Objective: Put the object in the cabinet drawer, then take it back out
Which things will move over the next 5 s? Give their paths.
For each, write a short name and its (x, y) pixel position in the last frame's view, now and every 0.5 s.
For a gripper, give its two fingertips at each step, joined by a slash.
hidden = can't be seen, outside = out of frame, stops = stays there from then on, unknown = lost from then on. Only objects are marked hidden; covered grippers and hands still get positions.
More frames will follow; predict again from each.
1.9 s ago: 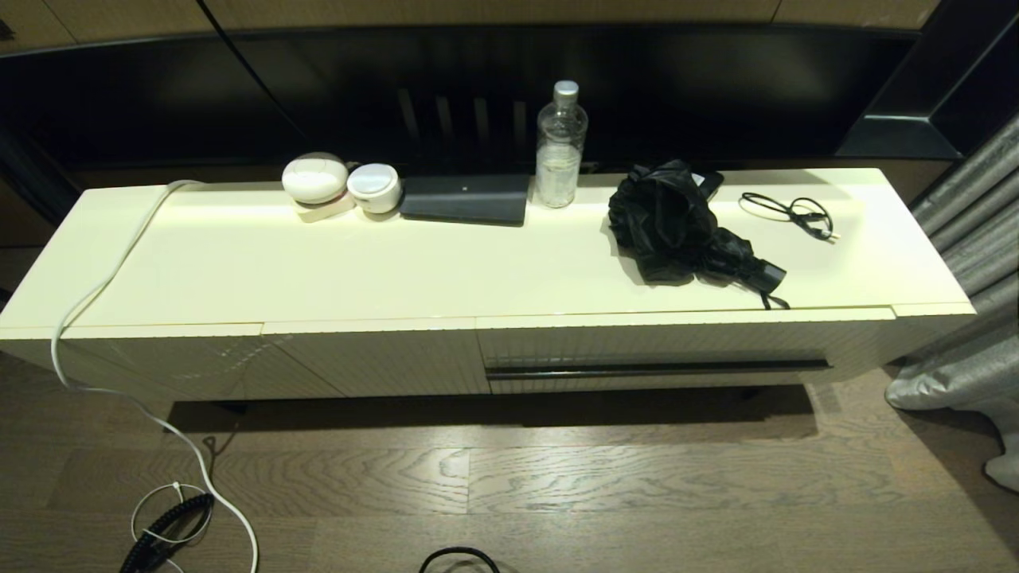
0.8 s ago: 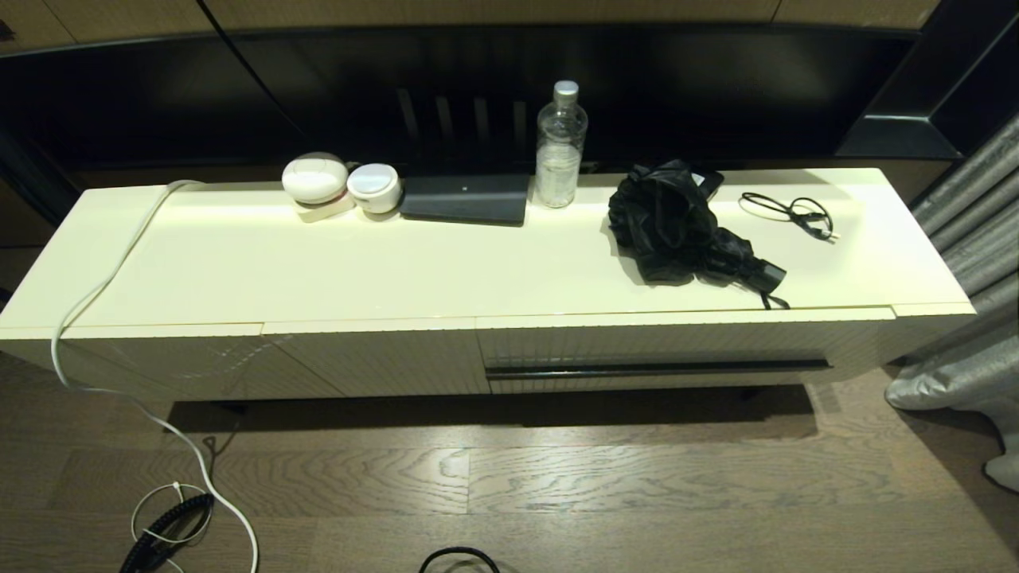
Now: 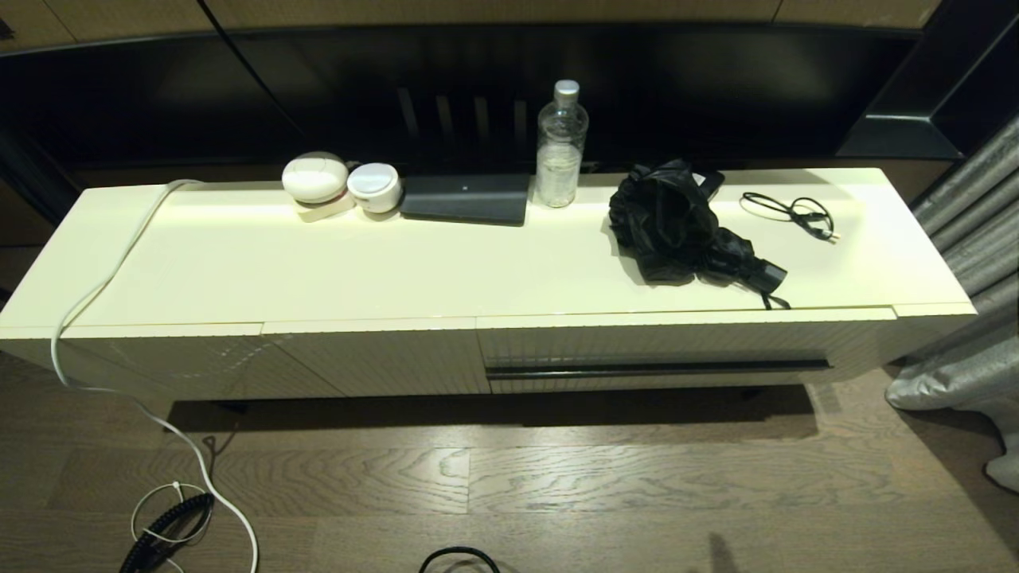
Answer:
robot's right gripper: outside (946, 396)/(946, 394) (792, 459)/(792, 457) (709, 450)/(709, 448) (693, 438)/(693, 437) (701, 460)/(697, 429) (702, 471)/(695, 411) (699, 462)/(692, 397) (697, 460)/(688, 393) (685, 437)/(680, 373) (677, 428)/(673, 366)

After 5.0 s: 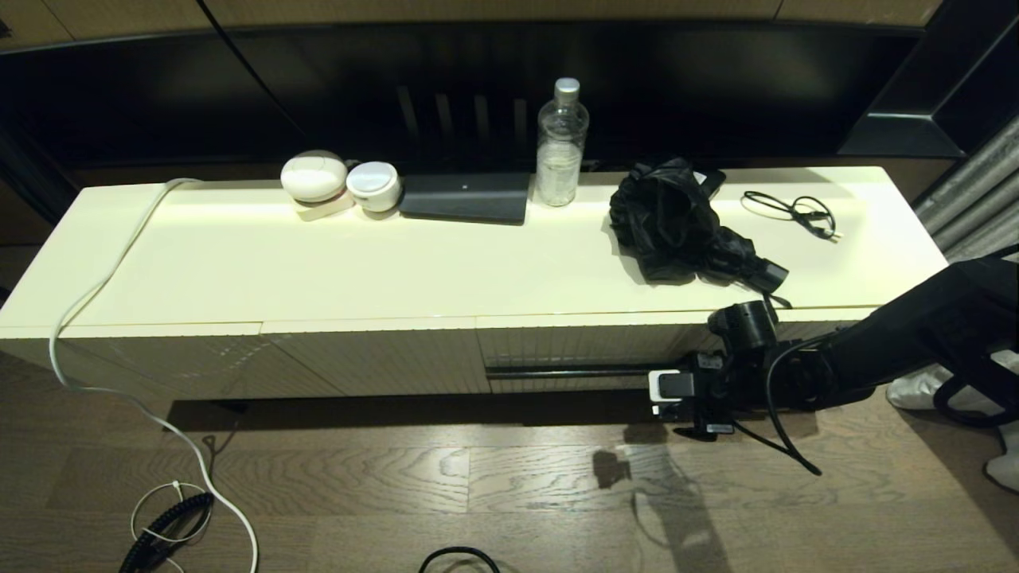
cream cabinet drawer with dark handle: (675, 344) (675, 344) (675, 344) (675, 345) (677, 351) (681, 359) (684, 366) stops
robot's right gripper: (677, 428)/(673, 366) (671, 418)/(669, 357) (671, 424)/(669, 363) (675, 441)/(671, 378) (681, 464)/(675, 399) (693, 484)/(685, 415) (707, 491)/(698, 416) (742, 470)/(738, 385) (769, 457)/(774, 367) (750, 417)/(757, 360) (723, 369)/(724, 367)

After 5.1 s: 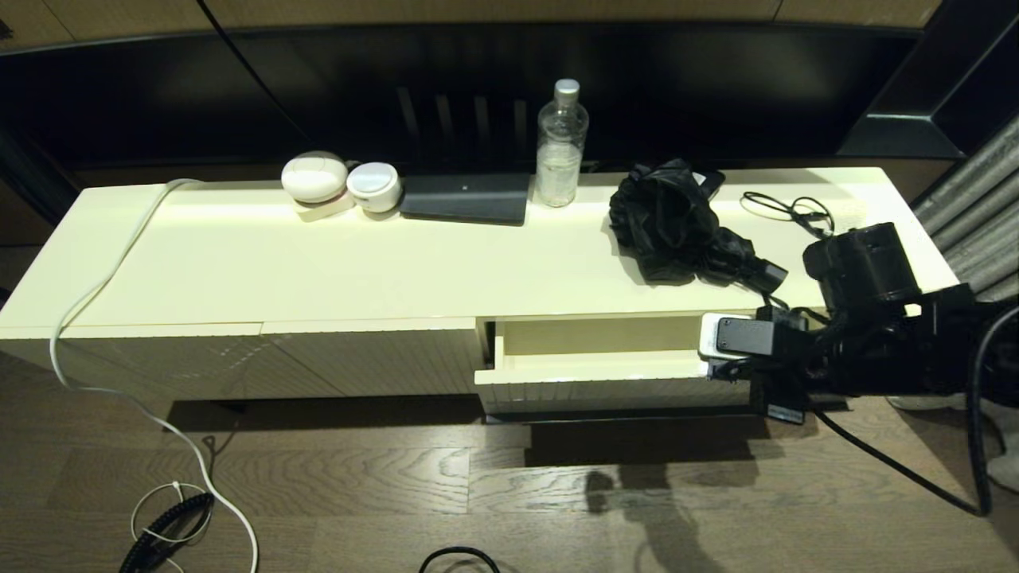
cream cabinet drawer with dark handle: (685, 368) (685, 368) (685, 369) (688, 377) (690, 385) (694, 395) stops
robot's right gripper: (718, 368)/(719, 366) (707, 347)/(707, 345) (706, 350)/(706, 349) (715, 380)/(715, 379) (721, 420)/(721, 419) (724, 452)/(724, 450) (730, 471)/(730, 470) (733, 456)/(733, 454) (757, 368)/(757, 366) (739, 276)/(739, 274) (706, 295)/(718, 251)

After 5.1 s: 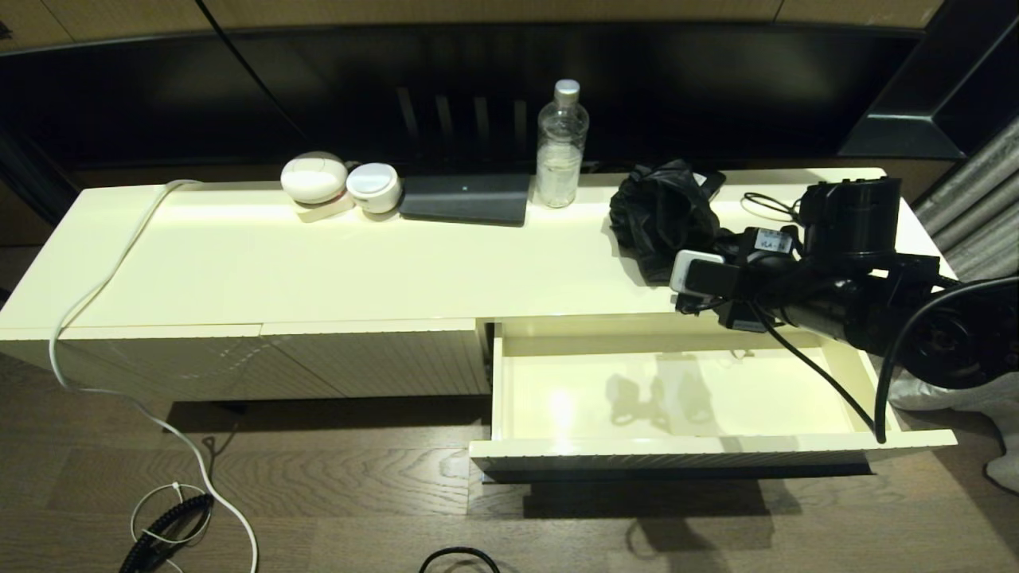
black folding umbrella: (681, 232) (681, 232) (681, 232) (683, 238) (684, 244) (687, 249) (695, 253) (712, 269) (722, 304) (730, 350) (710, 355)
robot's right gripper: (701, 295)/(716, 244) (699, 268)/(719, 203) (695, 292)/(712, 227) (685, 294)/(704, 232) (693, 287)/(707, 247) (713, 292)/(713, 290) (721, 273)/(721, 271) (735, 256)/(736, 254) (748, 271)/(748, 269) (739, 300)/(740, 298) (735, 313)/(735, 311)

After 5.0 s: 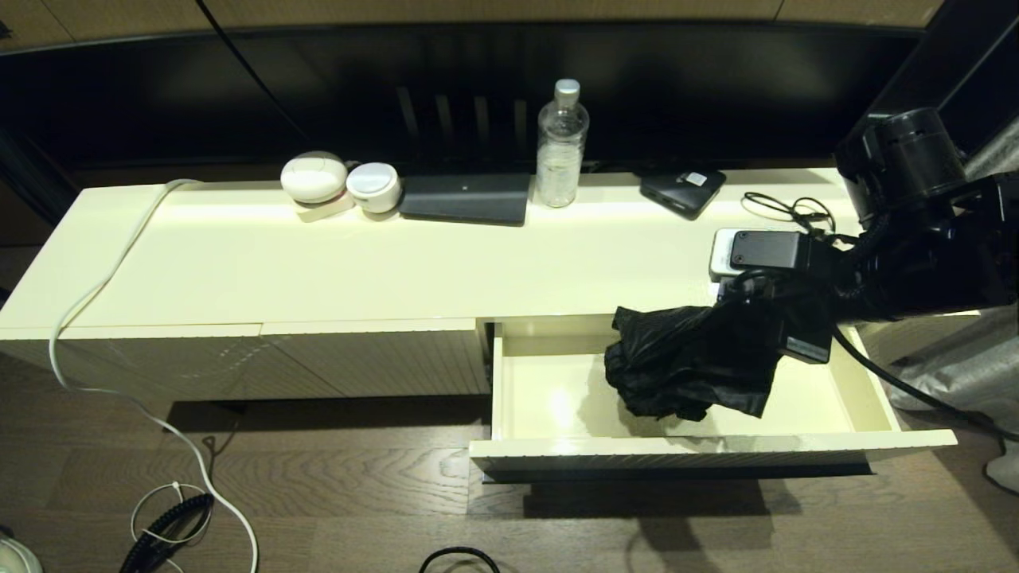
black folding umbrella: (710, 355) (694, 375) (689, 385) (677, 383) (677, 379) (688, 382) stops
robot's right gripper: (735, 313)/(735, 311) (715, 336)/(716, 335) (712, 359)/(712, 358) (705, 366)/(706, 365) (703, 352)/(704, 351) (715, 347)/(716, 345) (711, 360)/(728, 327) (738, 355)/(772, 296) (804, 428)/(807, 423) (797, 506)/(797, 504) (763, 516)/(763, 514)

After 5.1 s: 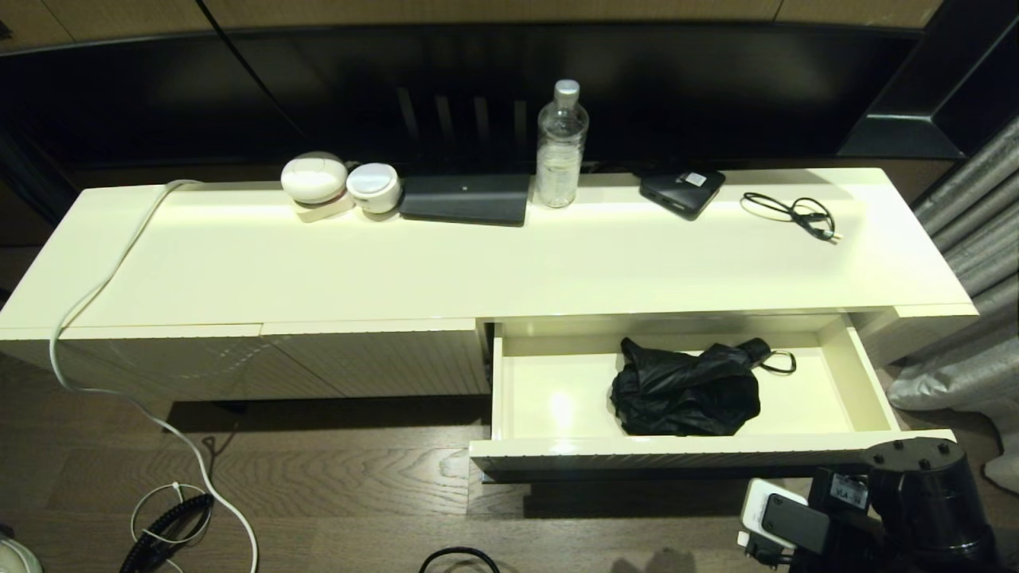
black folding umbrella: (688, 388) (688, 388) (683, 366) (678, 342) (674, 321) hidden hidden hidden hidden hidden hidden
cream cabinet drawer with dark handle: (696, 399) (696, 399) (691, 386) (686, 372) (683, 361) (679, 351) stops
robot's right gripper: (761, 509)/(761, 507) (751, 468)/(752, 466) (740, 444)/(741, 443) (721, 405)/(722, 404) (714, 378)/(715, 377) (708, 356)/(709, 355) (701, 336)/(702, 336) (721, 363)/(722, 362) (779, 432)/(780, 431) (865, 483)/(866, 481) (864, 532)/(865, 530)

